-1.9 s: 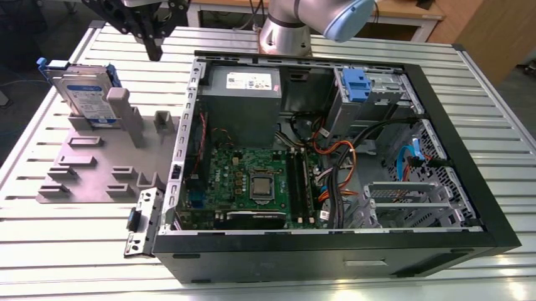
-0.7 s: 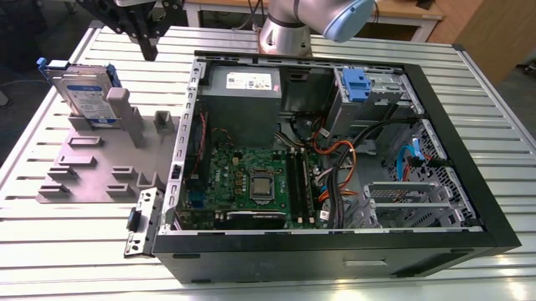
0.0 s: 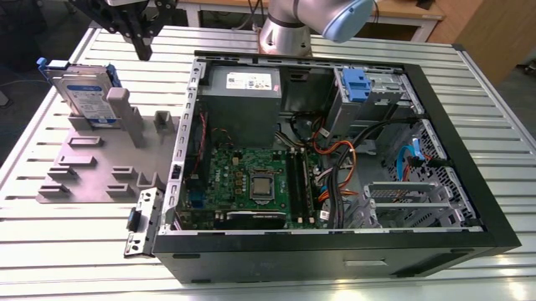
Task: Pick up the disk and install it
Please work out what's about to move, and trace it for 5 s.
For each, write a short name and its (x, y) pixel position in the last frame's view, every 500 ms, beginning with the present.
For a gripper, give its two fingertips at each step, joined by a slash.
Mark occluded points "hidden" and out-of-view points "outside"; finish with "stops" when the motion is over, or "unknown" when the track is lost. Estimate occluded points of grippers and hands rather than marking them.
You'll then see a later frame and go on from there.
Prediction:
gripper: (148, 56)/(148, 56) (139, 55)/(139, 55) (131, 55)/(131, 55) (123, 54)/(122, 54) (115, 53)/(114, 53) (105, 51)/(104, 51) (95, 50)/(95, 49) (83, 49)/(83, 49) (80, 51)/(80, 51) (70, 52)/(69, 52) (59, 51)/(59, 51)

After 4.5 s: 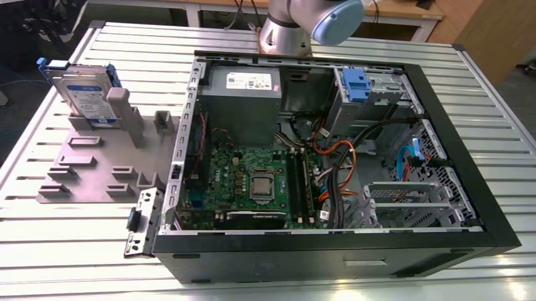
gripper: (70, 52)/(69, 52) (59, 51)/(59, 51) (53, 50)/(53, 50) stops

